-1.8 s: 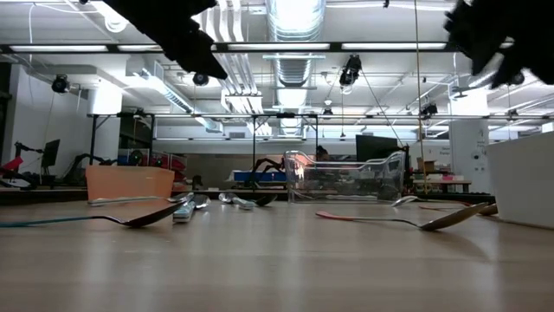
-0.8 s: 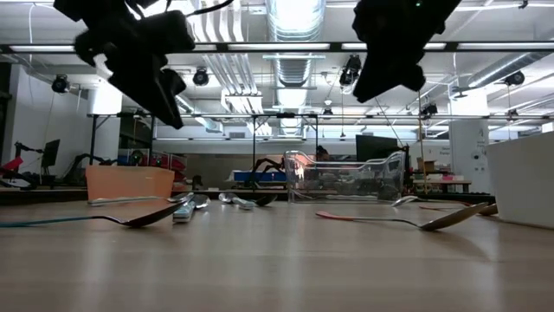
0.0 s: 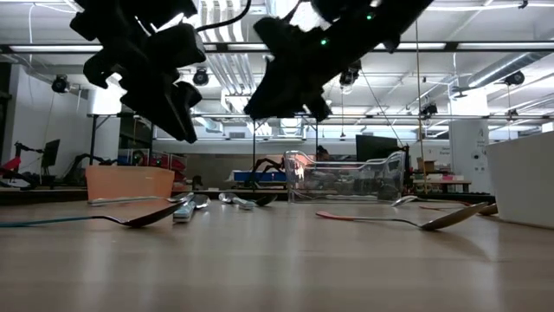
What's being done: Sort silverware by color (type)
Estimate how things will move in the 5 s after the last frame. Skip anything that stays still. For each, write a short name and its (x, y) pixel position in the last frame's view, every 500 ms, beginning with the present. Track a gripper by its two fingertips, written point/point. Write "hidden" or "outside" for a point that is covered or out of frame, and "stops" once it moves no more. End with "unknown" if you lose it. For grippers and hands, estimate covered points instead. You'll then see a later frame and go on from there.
silver spoon with pale patterned handle: (189, 209) (189, 209) (189, 209) (189, 209) (189, 209) (191, 209) (194, 210) (203, 209) (215, 209) (222, 206) (243, 175)
robot's left gripper: (191, 141)/(182, 138) (146, 176)/(138, 174) (127, 183)/(119, 181) (144, 165)/(137, 163) (169, 129)/(163, 126) (174, 111)/(169, 108) (177, 107)/(171, 103) (177, 106)/(172, 102) (179, 104)/(174, 99) (179, 104)/(174, 99) (194, 77)/(189, 72)
robot's right gripper: (246, 114)/(250, 118) (217, 130)/(223, 133) (207, 167)/(214, 170) (194, 190)/(214, 196) (186, 184)/(208, 192) (186, 182)/(208, 189) (184, 209)/(207, 213) (194, 215)/(211, 214) (205, 225)/(218, 223) (210, 221)/(211, 220) (222, 178)/(223, 178)

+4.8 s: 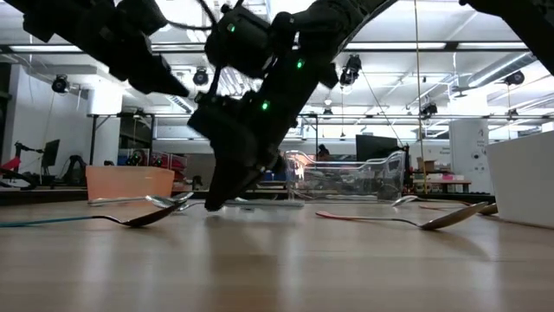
silver spoon with pale patterned handle: (227, 204) (267, 135) (306, 101) (334, 127) (345, 153) (344, 167) (341, 175) (342, 176) (343, 178) (343, 181) (342, 182)
robot's left gripper: (186, 93)/(181, 88) (203, 58)/(199, 55) (207, 46)/(204, 45) stops
robot's right gripper: (213, 202)/(214, 202) (258, 138)/(258, 138) (299, 106)/(299, 106) (329, 132)/(329, 132) (338, 159)/(338, 159) (335, 174)/(334, 174) (331, 180)/(331, 180) (330, 181)/(330, 181) (332, 183)/(332, 183) (331, 188)/(331, 188) (330, 188)/(330, 188)

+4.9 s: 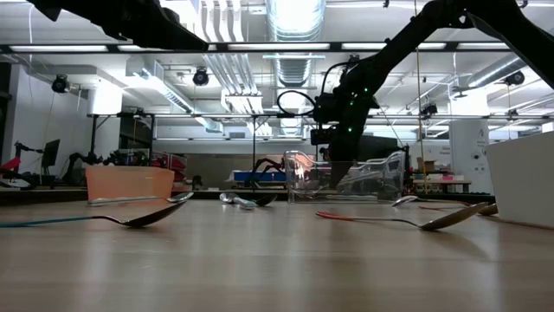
silver spoon with pale patterned handle: (342, 182) (340, 182) (335, 177) (336, 185) (337, 193) stops
robot's left gripper: (207, 48)/(203, 47) (207, 48)/(203, 47) (207, 48)/(203, 47) (207, 48)/(203, 47) (207, 48)/(203, 47) (207, 48)/(203, 47) (206, 49)/(203, 47) (193, 89)/(193, 82) (199, 130)/(202, 123) (147, 152)/(141, 147) (70, 151)/(59, 143)
robot's right gripper: (330, 188)/(330, 188) (329, 187)/(329, 187) (325, 180)/(325, 180) (334, 187)/(334, 188) (331, 188)/(331, 188) (332, 187)/(333, 187) (317, 145)/(318, 145) (321, 114)/(322, 114) (330, 105)/(330, 105) stops

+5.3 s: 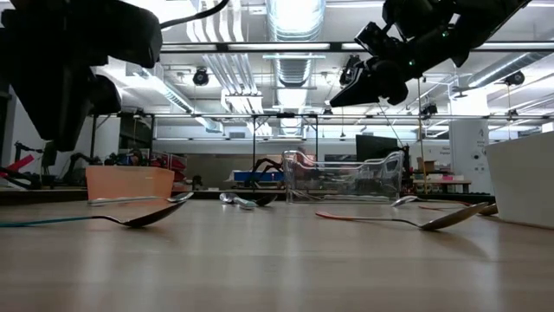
spoon with teal handle: (92, 218) (92, 218) (94, 218) (95, 218) (97, 218) (130, 182) (183, 118) (211, 99) (238, 81) stops
robot's left gripper: (65, 146)/(54, 137) (65, 162)/(47, 148) (58, 212)/(30, 212) (78, 213)/(53, 219) (74, 224)/(70, 225) (128, 183)/(128, 183) (178, 122)/(178, 122) (229, 87)/(229, 87) (233, 86)/(233, 86) (234, 84)/(234, 84) (236, 82)/(236, 82)
robot's right gripper: (329, 104)/(329, 104) (327, 99)/(326, 98) (327, 99)/(326, 99) (326, 98)/(326, 98) (326, 101)/(326, 101) (321, 105)/(321, 105) (320, 102)/(320, 102) (312, 78)/(312, 79) (310, 62)/(311, 63) (309, 58)/(312, 68) (307, 51)/(312, 65)

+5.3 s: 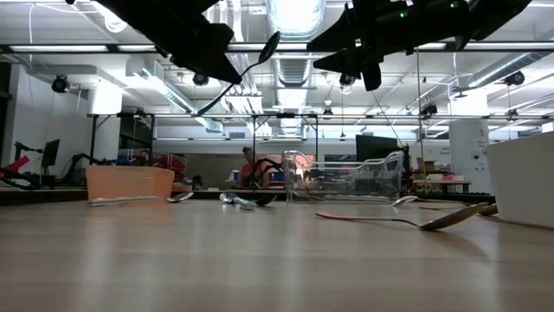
spoon with teal handle: (241, 76) (242, 76) (242, 75) (239, 73) (234, 71) (229, 69) (229, 69) (230, 71) (269, 94) (304, 113) (311, 116)
robot's left gripper: (238, 80)/(238, 80) (238, 79)/(238, 79) (238, 79)/(238, 79) (235, 78)/(235, 78) (226, 73)/(226, 73) (226, 75)/(226, 75) (226, 75)/(226, 75) (226, 75)/(226, 75) (240, 83)/(244, 84) (278, 48)/(279, 45) (288, 50)/(290, 46)
robot's right gripper: (306, 49)/(312, 64) (305, 50)/(310, 64) (279, 55)/(286, 68) (262, 51)/(270, 63) (265, 52)/(274, 64) (260, 36)/(269, 49) (234, 32)/(244, 42) (241, 43)/(241, 43) (262, 61)/(262, 61) (291, 82)/(291, 82) (291, 83)/(291, 83)

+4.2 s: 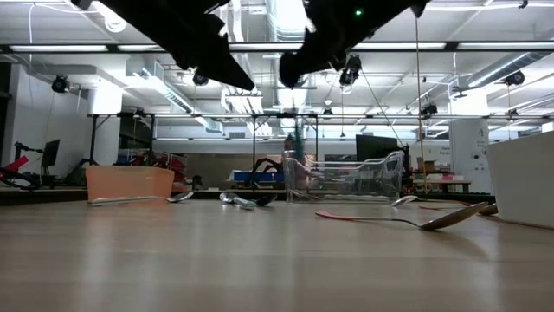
spoon with teal handle: (293, 108) (311, 116) (311, 116) (311, 116) (311, 114) (304, 116) (295, 120) (290, 122) (290, 121) (292, 120) (297, 118)
robot's left gripper: (248, 85)/(251, 86) (282, 45)/(285, 41) (292, 64)/(295, 60) (297, 64)/(299, 61) (298, 58)/(298, 58) (295, 61)/(295, 61) (284, 77)/(284, 77) (272, 75)/(272, 75) (272, 76)/(272, 76) (275, 77)/(275, 77) (280, 69)/(280, 69)
robot's right gripper: (283, 76)/(284, 76) (291, 84)/(291, 84) (291, 83)/(291, 83) (291, 82)/(291, 82) (290, 81)/(290, 82) (290, 79)/(291, 85) (292, 84)/(296, 90) (295, 107)/(305, 109) (281, 98)/(290, 99) (283, 103)/(289, 103) (281, 117)/(290, 116)

